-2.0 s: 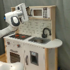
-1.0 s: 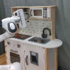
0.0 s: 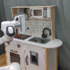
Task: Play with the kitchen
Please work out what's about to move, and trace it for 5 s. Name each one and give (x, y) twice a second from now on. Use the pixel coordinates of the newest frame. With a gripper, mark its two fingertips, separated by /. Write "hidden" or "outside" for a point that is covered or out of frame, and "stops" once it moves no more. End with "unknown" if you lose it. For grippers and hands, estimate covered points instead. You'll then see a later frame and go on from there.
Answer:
gripper: (29, 21)/(29, 28) (29, 23)/(29, 30) (30, 24)/(28, 32) (33, 26)/(30, 33) (35, 27)/(31, 33) (36, 28)/(32, 34) (36, 30)/(31, 35) (35, 33)/(30, 37) (37, 36)/(31, 40) (38, 37)/(32, 40) (39, 37)/(33, 39)

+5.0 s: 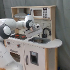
small steel pot: (38, 42) (38, 42) (38, 42) (38, 42) (38, 42) (38, 42) (38, 42) (39, 40) (38, 37) (33, 35) (25, 33)
gripper: (39, 37)/(33, 39) (40, 38)/(33, 40) (40, 39)/(34, 41) (39, 39)/(33, 42) (38, 41)/(32, 43) (38, 42)/(32, 43) (35, 43)/(35, 43) (34, 41)/(34, 41) (34, 38)/(34, 38) (30, 35)/(30, 35) (23, 34)/(23, 34)

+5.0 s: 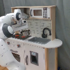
small steel pot: (25, 33) (19, 32) (18, 31) (18, 31) (17, 31) (17, 32) (17, 32) (17, 32) (17, 33) (17, 33) (17, 34)
gripper: (23, 34)/(23, 34) (15, 33)/(15, 33) (14, 33)/(14, 33) (14, 33)/(14, 33) (14, 33)/(14, 33) (14, 33)/(14, 33) (14, 33)/(14, 33) (14, 35)/(14, 35) stops

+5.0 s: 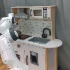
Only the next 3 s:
gripper: (14, 35)/(14, 35) (16, 32)/(12, 35) (16, 29)/(12, 31) (15, 28)/(11, 31) (12, 28)/(9, 31) (12, 26)/(9, 29) (12, 24)/(9, 28)

